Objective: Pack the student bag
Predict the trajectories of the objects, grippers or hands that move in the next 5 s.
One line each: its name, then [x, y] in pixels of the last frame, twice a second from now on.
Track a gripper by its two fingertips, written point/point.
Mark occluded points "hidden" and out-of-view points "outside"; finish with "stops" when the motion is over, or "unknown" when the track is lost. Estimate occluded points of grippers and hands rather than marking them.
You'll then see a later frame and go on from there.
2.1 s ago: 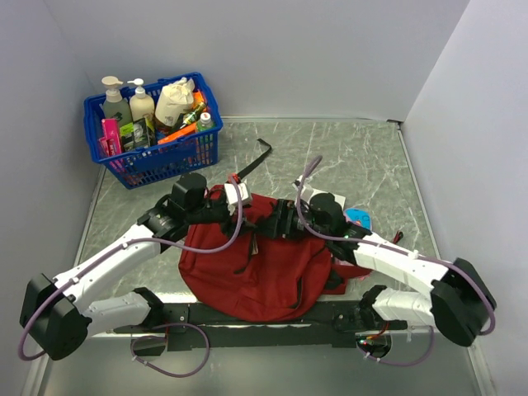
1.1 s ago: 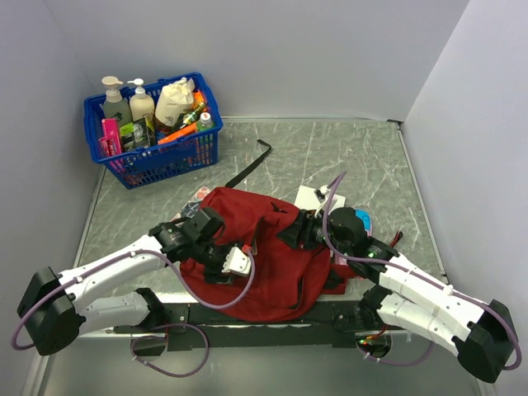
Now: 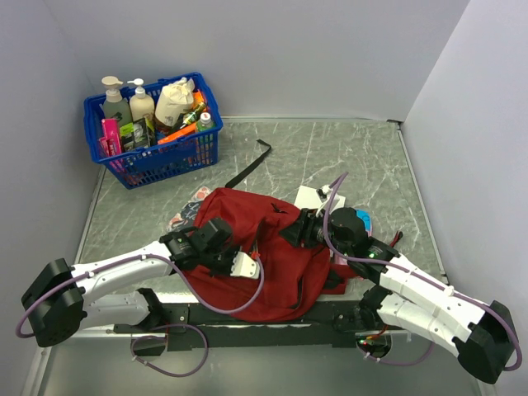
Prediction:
red backpack: [256, 254] [256, 254] [256, 254] [251, 252] [250, 245] [250, 240] [250, 240] [250, 240] [251, 237] [252, 235] [255, 240]
robot's left gripper: [237, 267]/[236, 270] [246, 258]/[246, 258] [248, 253]/[248, 253] [250, 250]/[250, 250] [248, 237]/[248, 237] [247, 225]/[247, 225] [249, 229]/[249, 229] stops
robot's right gripper: [279, 232]/[290, 230] [278, 239]/[278, 239] [255, 242]/[255, 242] [235, 239]/[235, 238] [258, 228]/[273, 221] [249, 260]/[266, 251] [237, 248]/[257, 241] [232, 272]/[248, 259] [236, 258]/[250, 249] [236, 247]/[253, 238] [244, 249]/[244, 249]

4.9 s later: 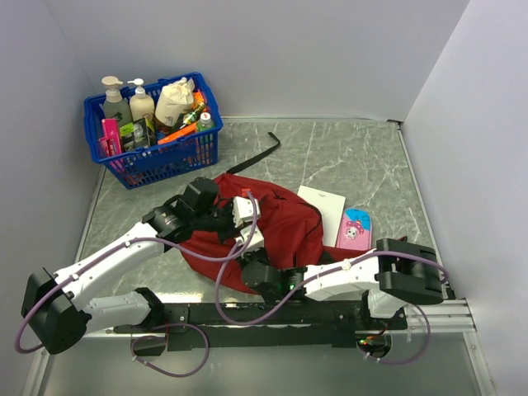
red backpack: [252, 235] [262, 251] [267, 262] [268, 265] [268, 265] [267, 261] [266, 250] [262, 233] [251, 223] [247, 243] [247, 243]
robot's left gripper: [250, 230]/[250, 230] [256, 225]/[256, 225] [260, 217]/[260, 217] [260, 198]/[261, 202] [230, 175]/[247, 199] [202, 213]/[222, 232] [207, 224]/[218, 234] [236, 171]/[236, 171] [244, 158]/[249, 164] [249, 144]/[263, 163] [262, 211]/[270, 230]
robot's right gripper: [241, 244]/[241, 244] [258, 263]/[258, 263] [261, 286]/[261, 286] [261, 288]/[264, 284] [284, 213]/[305, 209] [309, 219]/[333, 217] [307, 232]/[323, 229] [312, 233]/[312, 233] [274, 261]/[274, 261] [289, 230]/[302, 225] [301, 247]/[303, 246]

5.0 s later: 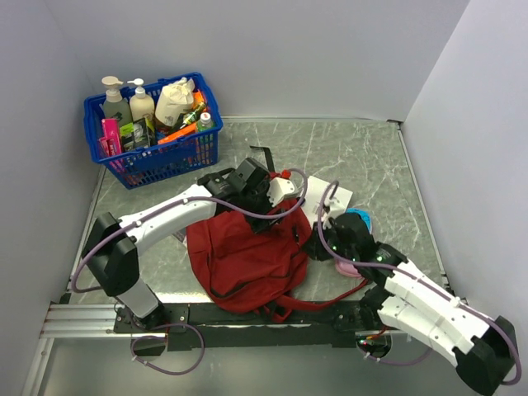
red backpack: [247, 243] [247, 243] [247, 243] [247, 243] [247, 243] [247, 235] [248, 218] [249, 221] [249, 221] [249, 221] [244, 221]
robot's left gripper: [262, 211]/[270, 230] [260, 209]/[268, 228] [255, 213]/[259, 221] [250, 205]/[259, 220] [234, 169]/[250, 188] [251, 179]/[251, 179] [249, 136]/[256, 146] [258, 155]/[268, 171] [268, 215]/[272, 225] [267, 219]/[267, 219] [258, 206]/[258, 206]
robot's right gripper: [301, 247]/[303, 246] [300, 264]/[300, 264] [294, 232]/[304, 231] [293, 241]/[302, 240] [291, 246]/[300, 245] [293, 247]/[297, 246] [278, 251]/[282, 249] [275, 257]/[283, 253] [276, 250]/[289, 245] [299, 231]/[310, 230] [302, 237]/[310, 237]

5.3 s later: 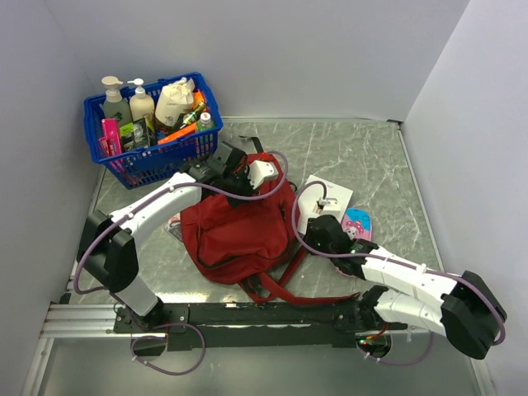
robot's left gripper: [249, 202]/[249, 202] [252, 208]/[252, 208] [254, 210]/[254, 210] [254, 210]/[254, 210] [255, 211]/[255, 211] [255, 211]/[255, 211] [256, 211]/[256, 211] [258, 213]/[258, 213] [260, 213]/[260, 213] [271, 159]/[280, 181] [293, 194]/[284, 216]
robot's right gripper: [304, 240]/[310, 240] [282, 208]/[291, 206] [275, 207]/[282, 207] [274, 205]/[280, 204] [278, 204]/[284, 204] [276, 209]/[284, 208] [279, 208]/[279, 208] [291, 214]/[291, 214] [304, 224]/[304, 224] stops

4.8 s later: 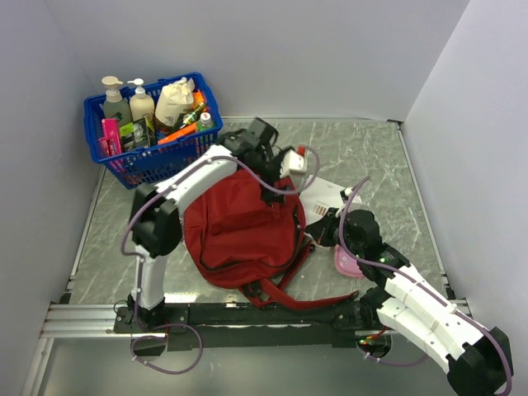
red backpack: [244, 224] [247, 226] [250, 227] [252, 222] [254, 216] [254, 215] [251, 212] [250, 209] stops
white book: [327, 209] [327, 209] [327, 209] [326, 203] [326, 197] stops
robot's left gripper: [288, 178]/[285, 203] [302, 197]/[288, 218] [295, 217]/[289, 222] [292, 206]/[292, 206] [283, 176]/[283, 176] [287, 174]/[287, 174] [272, 160]/[282, 183] [268, 199]/[273, 224] [280, 207]/[287, 230] [291, 231]/[299, 250] [292, 235]/[300, 249]
robot's right gripper: [307, 227]/[307, 227] [306, 226]/[306, 226] [305, 225]/[305, 225] [306, 224]/[306, 224] [313, 223]/[313, 223] [292, 235]/[292, 235] [299, 227]/[299, 227] [284, 230]/[295, 228] [311, 212]/[326, 213] [321, 205]/[336, 210] [319, 205]/[333, 209]

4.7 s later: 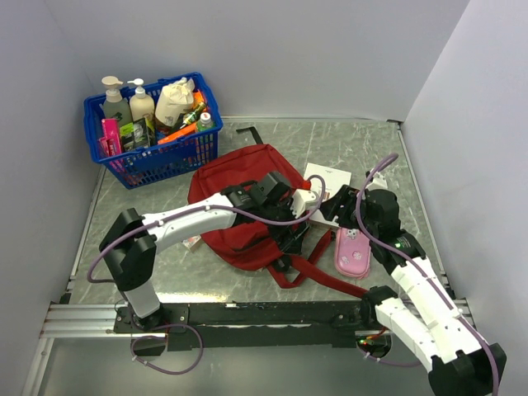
red backpack: [251, 208] [251, 208] [251, 208] [251, 208] [253, 206] [258, 204] [262, 206] [266, 208] stops
robot's left gripper: [291, 235]/[300, 253] [295, 237]/[298, 241] [297, 236]/[297, 236] [297, 236]/[297, 236] [294, 231]/[294, 231] [273, 239]/[273, 239] [248, 254]/[248, 254] [244, 253]/[244, 253] [250, 249]/[250, 249] [251, 248]/[251, 248] [254, 245]/[254, 245]
robot's right gripper: [320, 205]/[335, 209] [317, 208]/[330, 213] [306, 211]/[318, 216] [300, 217]/[305, 219] [307, 212]/[307, 212] [318, 203]/[318, 203] [329, 200]/[329, 200] [297, 211]/[318, 216] [282, 234]/[304, 242] [274, 246]/[287, 250] [294, 242]/[294, 242]

